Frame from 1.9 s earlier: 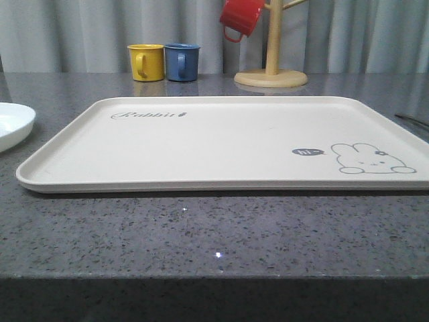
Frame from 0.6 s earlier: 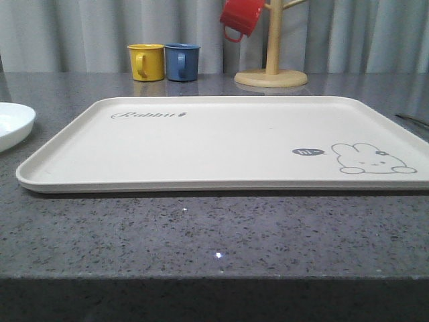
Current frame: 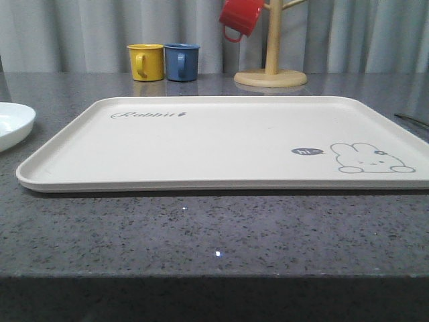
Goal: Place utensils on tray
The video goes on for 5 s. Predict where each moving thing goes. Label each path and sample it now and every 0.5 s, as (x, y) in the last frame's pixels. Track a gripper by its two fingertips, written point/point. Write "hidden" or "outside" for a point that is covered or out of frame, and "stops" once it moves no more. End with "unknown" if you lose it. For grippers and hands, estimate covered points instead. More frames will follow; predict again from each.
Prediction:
white plate: (15, 125) (15, 125) (15, 125) (15, 125) (15, 125) (15, 125) (7, 57) (16, 9) (117, 54) (156, 115) (164, 133)
left gripper: outside outside outside outside outside outside outside (15, 1)/(28, 8) (135, 40)/(156, 52) (187, 115)/(208, 128) (198, 141)/(229, 153)

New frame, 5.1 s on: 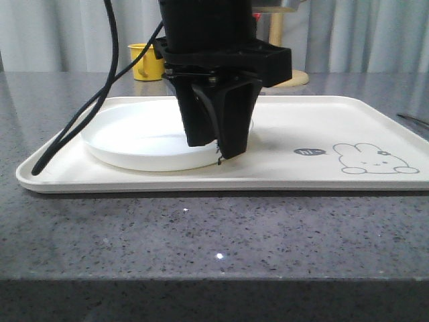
metal fork: (414, 121) (414, 121) (414, 121) (414, 121) (414, 121) (414, 121) (414, 121) (414, 121) (414, 121) (415, 120) (418, 94)
left gripper: (199, 144)/(233, 156) (170, 58)/(203, 60) outside outside outside outside outside outside outside outside outside
right gripper: outside outside outside outside outside outside outside (424, 119)/(428, 122) (422, 135)/(428, 138) outside outside

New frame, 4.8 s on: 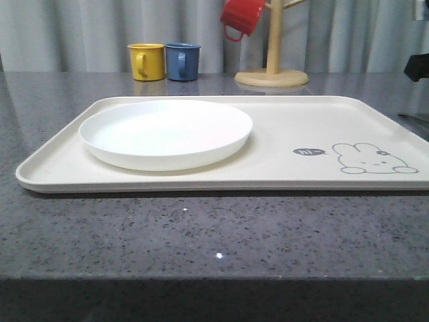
metal fork: (415, 119) (421, 68) (372, 95) (322, 123) (291, 140) stops
right gripper: outside outside outside outside (276, 131)/(286, 132) outside outside outside outside outside (340, 111)/(356, 113)

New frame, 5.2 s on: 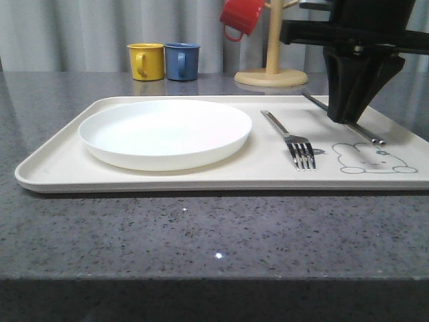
pair of metal chopsticks: (345, 121) (337, 140) stops
metal spoon: hidden hidden hidden hidden hidden hidden hidden hidden (405, 74) (393, 115) (386, 140)
right gripper: (334, 121)/(350, 122) (327, 137)/(343, 139) (316, 126)/(349, 129) (352, 68)/(385, 68) outside outside outside outside (408, 81)/(413, 82) (378, 110)/(386, 112) (359, 106)/(372, 108)

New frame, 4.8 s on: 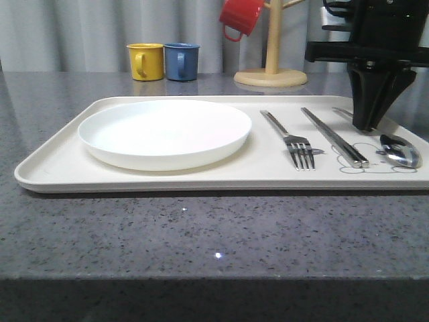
right gripper: (359, 128)/(369, 129) (359, 73)/(375, 75) (359, 29)/(380, 32) outside outside outside outside outside outside outside outside

